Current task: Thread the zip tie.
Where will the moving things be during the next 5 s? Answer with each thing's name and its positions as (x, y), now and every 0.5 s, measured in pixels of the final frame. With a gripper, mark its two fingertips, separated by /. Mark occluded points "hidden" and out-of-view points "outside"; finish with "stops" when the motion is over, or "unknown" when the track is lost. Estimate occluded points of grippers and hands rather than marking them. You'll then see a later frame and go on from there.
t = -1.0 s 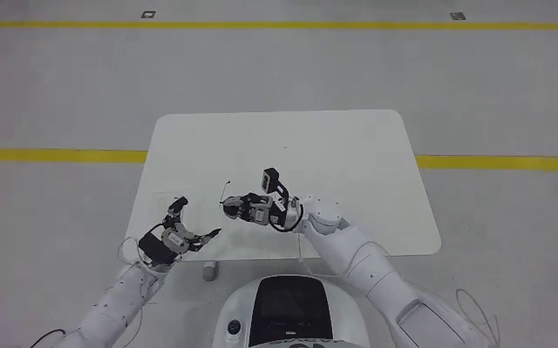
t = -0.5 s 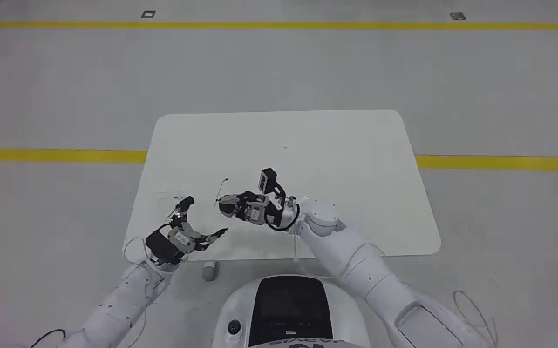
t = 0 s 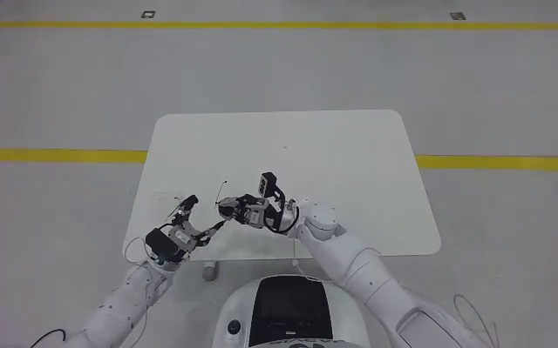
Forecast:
robot's left gripper: (190, 195)/(226, 225) (209, 203)/(221, 214) (213, 206)/(220, 212) (215, 207)/(220, 212) (217, 210)/(218, 210) stops
robot's right gripper: (218, 202)/(218, 203) (219, 205)/(219, 205) (220, 205)/(220, 206) (219, 206)/(219, 207) (218, 208)/(218, 208) (219, 206)/(219, 206) (220, 203)/(220, 204) (223, 200)/(223, 201) (226, 198)/(226, 198) (229, 195)/(229, 196) (233, 192)/(233, 193)

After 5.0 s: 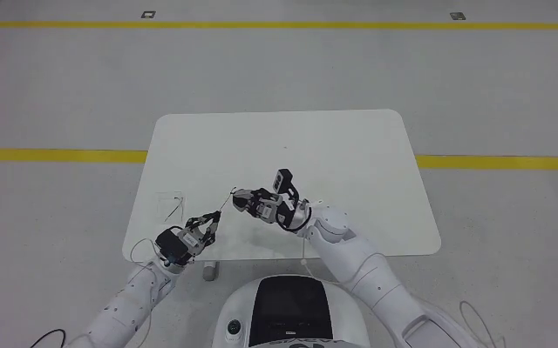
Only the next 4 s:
black zip tie: (227, 200) (227, 201) (228, 201) (228, 202) (230, 203) (233, 203) stops
robot's left gripper: (220, 212)/(220, 212) (220, 212)/(220, 213) (220, 212)/(220, 213) (220, 213)/(220, 213) (219, 213)/(220, 213) (219, 213)/(219, 214) (214, 208)/(222, 215) (165, 190)/(211, 222) (121, 189)/(179, 216)

